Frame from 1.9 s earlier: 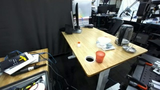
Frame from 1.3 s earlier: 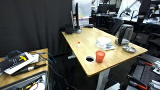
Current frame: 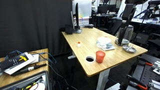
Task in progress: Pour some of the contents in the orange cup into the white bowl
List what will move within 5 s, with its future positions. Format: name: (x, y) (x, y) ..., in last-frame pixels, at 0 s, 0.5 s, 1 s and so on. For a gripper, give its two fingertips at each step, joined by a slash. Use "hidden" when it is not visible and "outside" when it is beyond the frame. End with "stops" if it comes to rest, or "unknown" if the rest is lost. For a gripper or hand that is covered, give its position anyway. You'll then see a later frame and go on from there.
gripper: (125, 26)/(122, 27) (124, 26)/(121, 28) (121, 40)/(118, 44) (120, 42)/(117, 47) (116, 45)/(111, 50) (112, 53)/(104, 57) (112, 52)/(103, 56) (110, 49)/(101, 53) (110, 52)/(101, 56) (110, 52)/(101, 57) (110, 55)/(101, 60)

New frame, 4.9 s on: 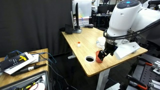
orange cup: (100, 57) (100, 57) (100, 57) (99, 57) (98, 55) (97, 54) stops
gripper: (110, 55)/(101, 60) (107, 56)/(98, 60) (106, 59)/(97, 63) (104, 58)/(96, 62) (104, 57)/(95, 61) (103, 58)/(97, 61) (101, 60)/(99, 61) (102, 59)/(97, 62) (104, 53)/(95, 57) (102, 53)/(93, 55) (101, 52)/(92, 55)

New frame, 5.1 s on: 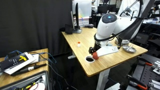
orange cup: (96, 54) (96, 54) (96, 54) (97, 48) (100, 42) (103, 35) (105, 33) (108, 31) (106, 30) (100, 30) (100, 31)
gripper: (100, 52)/(92, 55) (100, 53)/(93, 55) (99, 53)/(92, 55) (101, 48)/(94, 50) (101, 40)/(94, 42) (106, 34)/(100, 36) (111, 29)/(105, 30) (111, 29)/(105, 30) (109, 29)/(103, 30) (103, 31)/(97, 30) (105, 34)/(98, 32)

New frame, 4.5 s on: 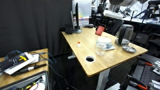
orange cup: (100, 31) (100, 31) (99, 32) (99, 32) (101, 32) (102, 32) (102, 32) (101, 33) (101, 33) stops
gripper: (103, 31)/(97, 30) (105, 34)/(98, 32) (104, 34)/(97, 32) (103, 34)/(96, 31) (105, 35)/(99, 31) (105, 35)/(99, 31) (105, 35)/(99, 32) (104, 35)/(99, 31) (104, 36)/(99, 33) stops

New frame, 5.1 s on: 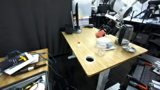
orange cup: (100, 34) (100, 32) (100, 32) (100, 31) (100, 31) (100, 31) (101, 32) (100, 33) (101, 34) (98, 33) (94, 40)
gripper: (103, 37)/(99, 33) (102, 35)/(98, 32) (102, 34)/(99, 31) (103, 33)/(99, 31) (102, 32)/(99, 30) (102, 32)/(99, 30) (102, 34)/(100, 31) (103, 36)/(99, 32) (104, 37)/(100, 33) (101, 35)/(96, 32) (98, 41)/(92, 38)

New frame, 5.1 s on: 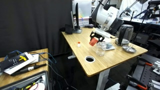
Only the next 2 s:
orange cup: (94, 42) (93, 43) (93, 44) stops

